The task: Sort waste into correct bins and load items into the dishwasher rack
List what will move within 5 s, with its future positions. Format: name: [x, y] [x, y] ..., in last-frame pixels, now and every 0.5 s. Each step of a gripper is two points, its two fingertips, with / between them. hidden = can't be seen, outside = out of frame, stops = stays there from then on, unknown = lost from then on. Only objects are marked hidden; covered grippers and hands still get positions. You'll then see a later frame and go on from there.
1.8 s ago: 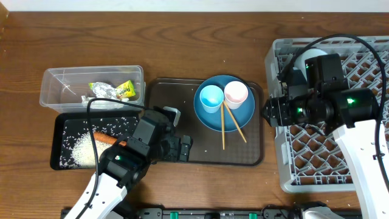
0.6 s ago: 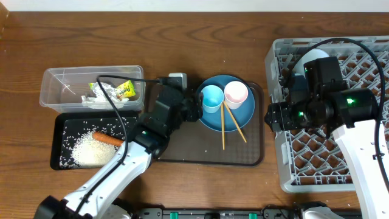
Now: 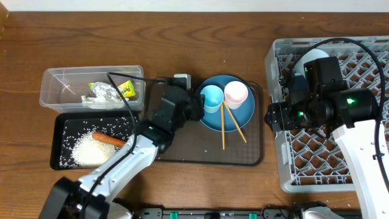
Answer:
light blue cup: [211, 99] [211, 99] [211, 99] [211, 99] [211, 100] [210, 102] [210, 104] [204, 97] [205, 98] [210, 109] [208, 114]
robot's left gripper: [188, 95]/[204, 96] [191, 98]/[203, 97] [197, 102]/[208, 101] [198, 103]/[207, 102] [200, 102]/[205, 101] [196, 103]/[201, 102] [197, 103]/[197, 102] [190, 96]/[191, 96] [190, 89]/[191, 89] [200, 98]/[200, 99] [199, 101]/[199, 102]
robot's right gripper: [265, 119]/[290, 116] [265, 119]/[290, 116] [265, 119]/[290, 116] [265, 119]/[290, 116] [265, 119]/[290, 116] [265, 120]/[290, 117] [265, 120]/[290, 117] [265, 120]/[290, 117] [257, 116]/[282, 112] [234, 116]/[251, 103] [220, 128]/[231, 113]

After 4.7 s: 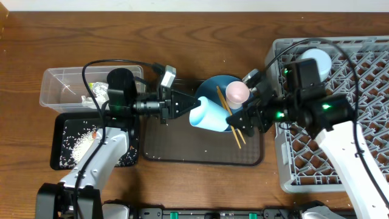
light blue cup: [209, 114] [208, 114] [207, 114] [206, 114] [206, 114] [206, 114] [208, 110] [213, 103] [231, 98] [283, 96] [303, 99]
robot's left gripper: [200, 102]/[200, 102] [199, 102]/[199, 102] [200, 101]/[200, 102] [199, 100]/[199, 100] [200, 102]/[200, 102] [200, 102]/[200, 102] [199, 101]/[199, 102] [200, 100]/[200, 102] [198, 95]/[200, 102] [189, 93]/[196, 97] [171, 94]/[181, 94]
robot's right gripper: [226, 121]/[241, 107] [219, 129]/[228, 113] [219, 129]/[223, 115] [219, 128]/[222, 115] [214, 133]/[218, 116] [212, 132]/[216, 117] [216, 122]/[220, 108] [219, 115]/[223, 102] [232, 109]/[242, 101] [284, 101]/[303, 103] [302, 105]/[322, 109]

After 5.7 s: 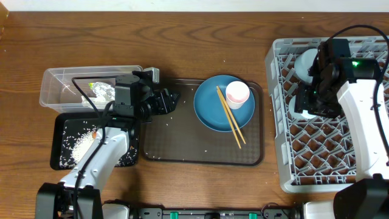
light blue cup: [303, 106] [301, 111] [300, 115] [299, 118] stops
robot's left gripper: [168, 94]/[179, 93] [168, 94]/[179, 93] [168, 94]/[179, 93] [168, 94]/[180, 93] [172, 94]/[183, 94] [174, 94]/[185, 94] [192, 92]/[206, 93] [202, 91]/[230, 98] [204, 90]/[232, 99] [213, 89]/[239, 98] [217, 96]/[231, 101]
robot's right gripper: [296, 110]/[316, 113] [296, 117]/[315, 120] [293, 119]/[312, 122] [292, 120]/[313, 124] [288, 119]/[317, 123] stops

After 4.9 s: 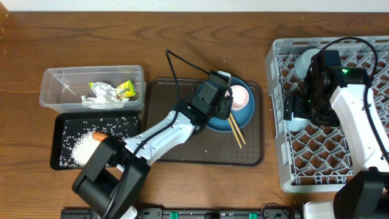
pink cup: [237, 98] [237, 99] [237, 100] [237, 100] [236, 100] [236, 104] [233, 106] [225, 99] [216, 91] [209, 89] [208, 90]
robot's left gripper: [217, 96]/[231, 101] [216, 97]/[230, 102] [220, 98]/[227, 101] [223, 98]/[226, 99] [224, 99]/[228, 101] [224, 102]/[229, 104] [226, 104]/[227, 104] [221, 92]/[222, 92] [206, 84]/[206, 85] [194, 83]/[194, 84] [194, 83]/[194, 84]
robot's right gripper: [286, 117]/[318, 122] [286, 117]/[318, 122] [286, 117]/[318, 122] [286, 117]/[318, 122] [286, 117]/[318, 122] [286, 117]/[318, 122] [286, 117]/[318, 122] [286, 117]/[318, 122] [286, 117]/[318, 122] [286, 110]/[318, 115] [269, 100]/[296, 106]

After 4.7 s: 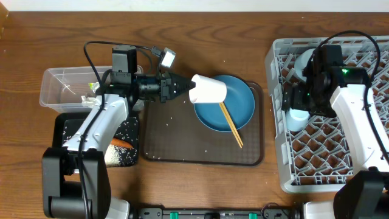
pink cup: [207, 89] [208, 90] [208, 97] [206, 103] [207, 100] [207, 100] [205, 100] [205, 99] [207, 100] [208, 98] [210, 94]
robot's left gripper: [194, 83]/[194, 84] [195, 84]/[195, 84] [201, 88]/[201, 89] [203, 90]/[203, 90] [199, 87]/[199, 88] [199, 87]/[199, 88] [199, 88]/[199, 88] [198, 87]/[198, 87] [199, 87]/[199, 88] stops
robot's right gripper: [283, 105]/[314, 110] [251, 90]/[270, 91] [221, 112]/[228, 95] [217, 128]/[224, 108] [222, 135]/[224, 112] [218, 127]/[219, 101] [215, 121]/[215, 104] [213, 121]/[214, 97] [212, 120]/[214, 98] [211, 114]/[213, 96] [218, 102]/[220, 87]

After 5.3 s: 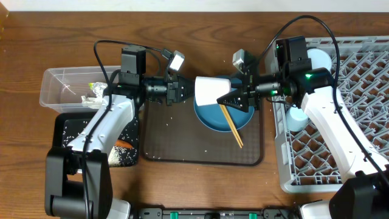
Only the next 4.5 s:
pink cup: [212, 91] [224, 83] [252, 88] [291, 100] [330, 113] [329, 116] [326, 115] [324, 114] [321, 113] [319, 115]
robot's right gripper: [219, 99]/[221, 84] [229, 89]/[234, 77] [270, 90]/[285, 89] [327, 116]/[347, 123] [332, 115]/[353, 123] [323, 113]/[341, 121] [320, 112]/[338, 120] [319, 112]/[337, 120] [313, 111]/[332, 118] [309, 110]/[336, 120]

